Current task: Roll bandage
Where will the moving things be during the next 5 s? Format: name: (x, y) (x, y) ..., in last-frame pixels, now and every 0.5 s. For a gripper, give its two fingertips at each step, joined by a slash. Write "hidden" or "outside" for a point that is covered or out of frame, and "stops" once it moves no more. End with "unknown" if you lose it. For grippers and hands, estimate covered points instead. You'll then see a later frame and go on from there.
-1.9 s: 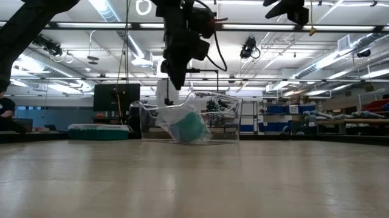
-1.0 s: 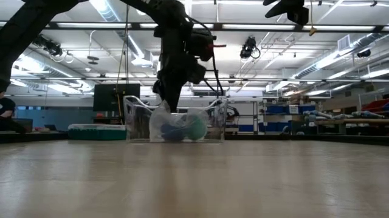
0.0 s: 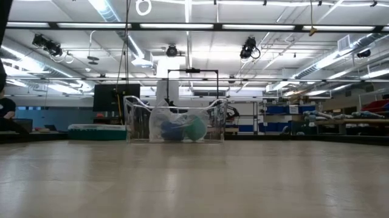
robot's left gripper: outside outside outside (158, 26)/(156, 16) (124, 58)/(123, 56) (108, 82)/(108, 81) (104, 97)/(104, 97) (105, 97)/(104, 96) (107, 93)/(107, 93) stops
robot's right gripper: outside outside outside outside (353, 24)/(353, 25) (349, 28)/(349, 28) (327, 27)/(327, 27) (300, 43)/(300, 43) (300, 35)/(300, 35) (299, 43)/(299, 43) (298, 43)/(298, 43)

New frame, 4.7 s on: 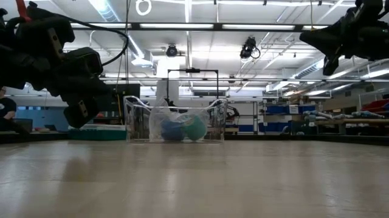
robot's left gripper: (108, 92)/(108, 92) (108, 92)/(108, 92) (108, 92)/(108, 91) (108, 92)/(108, 91) (108, 91)/(108, 90) (87, 107)/(87, 107) (85, 74)/(85, 74) (79, 73)/(79, 73) (79, 52)/(79, 51) (78, 42)/(77, 41) (78, 42)/(77, 41)
robot's right gripper: (299, 38)/(299, 38) (299, 53)/(299, 53) (302, 69)/(302, 69) (303, 77)/(303, 77) (303, 75)/(303, 75) (304, 52)/(304, 52) (305, 51)/(305, 51) (305, 53)/(305, 53) (303, 71)/(303, 71) (305, 62)/(304, 63) (305, 59)/(305, 59)

